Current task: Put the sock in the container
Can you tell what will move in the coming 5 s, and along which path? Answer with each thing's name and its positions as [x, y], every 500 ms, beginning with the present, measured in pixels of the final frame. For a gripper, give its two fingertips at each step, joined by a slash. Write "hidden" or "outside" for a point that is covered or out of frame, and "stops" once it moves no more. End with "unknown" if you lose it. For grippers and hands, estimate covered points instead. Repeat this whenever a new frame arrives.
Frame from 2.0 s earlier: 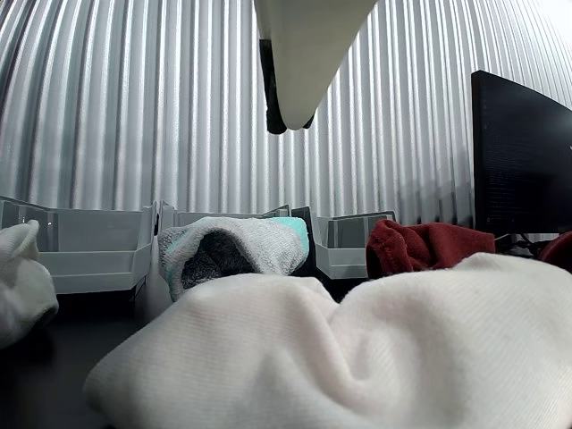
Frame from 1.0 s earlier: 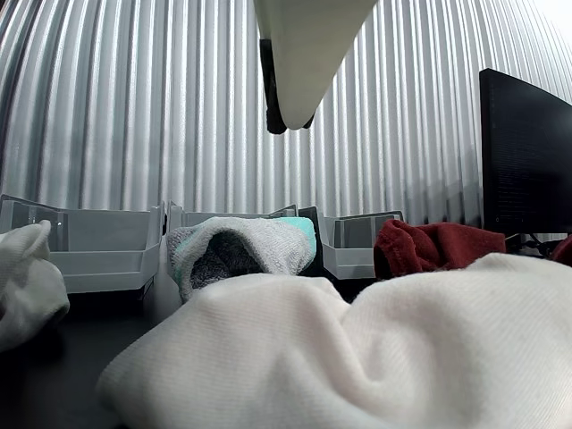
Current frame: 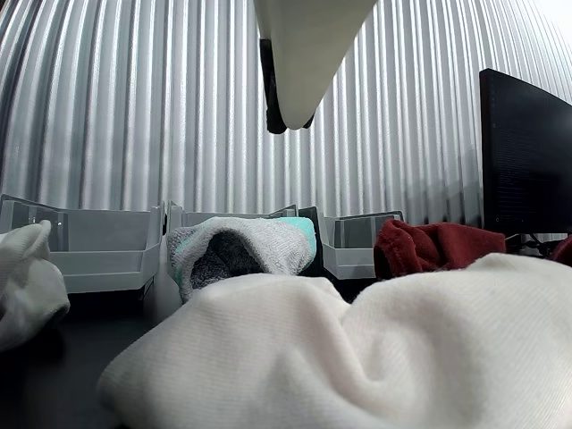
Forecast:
dark red sock: [567, 253] [568, 253] hidden hidden [379, 282] [332, 279] [283, 277] [272, 277] [279, 277] [285, 277] [276, 284]
white robot gripper: [295, 128]/[277, 132] [296, 125]/[278, 130] outside outside outside outside [296, 135]/[282, 136] [295, 177]/[276, 172] [296, 189]/[257, 181] [299, 207]/[232, 196] [302, 267]/[229, 248]

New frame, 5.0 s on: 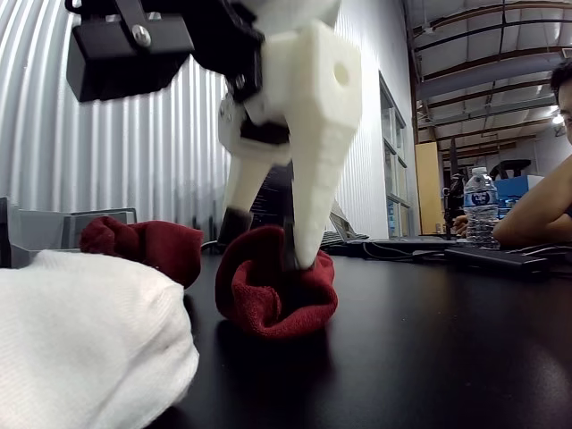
dark red sock: [276, 284] [294, 289] [301, 282] [304, 121] [304, 82] [302, 51] [301, 62] [302, 133] [301, 162] [300, 187] [295, 209]
white robot gripper: [302, 267]/[229, 248] [301, 294]/[257, 268] [305, 286]/[267, 261] [299, 122]/[273, 101] [293, 86]/[279, 66] [291, 59]/[282, 43] [290, 70]/[284, 57] [290, 138]/[284, 129] [290, 167]/[284, 157] [291, 184]/[283, 168] [290, 187]/[277, 155]

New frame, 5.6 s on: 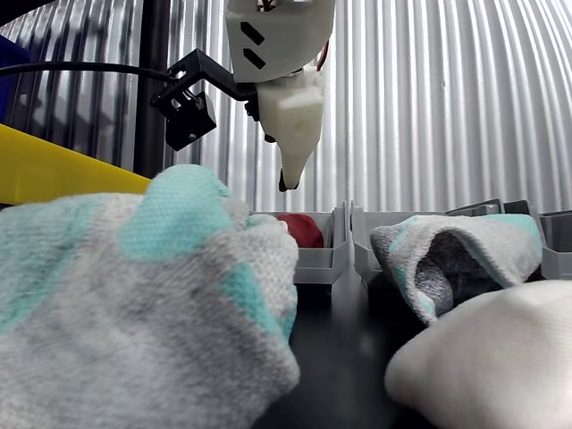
dark red sock: [290, 236] [231, 236] [172, 237] [133, 237] [126, 237] [120, 237] [113, 237] [108, 237] stops
white robot gripper: [290, 189]/[270, 140] outside outside outside outside outside outside [302, 184]/[275, 189] stops

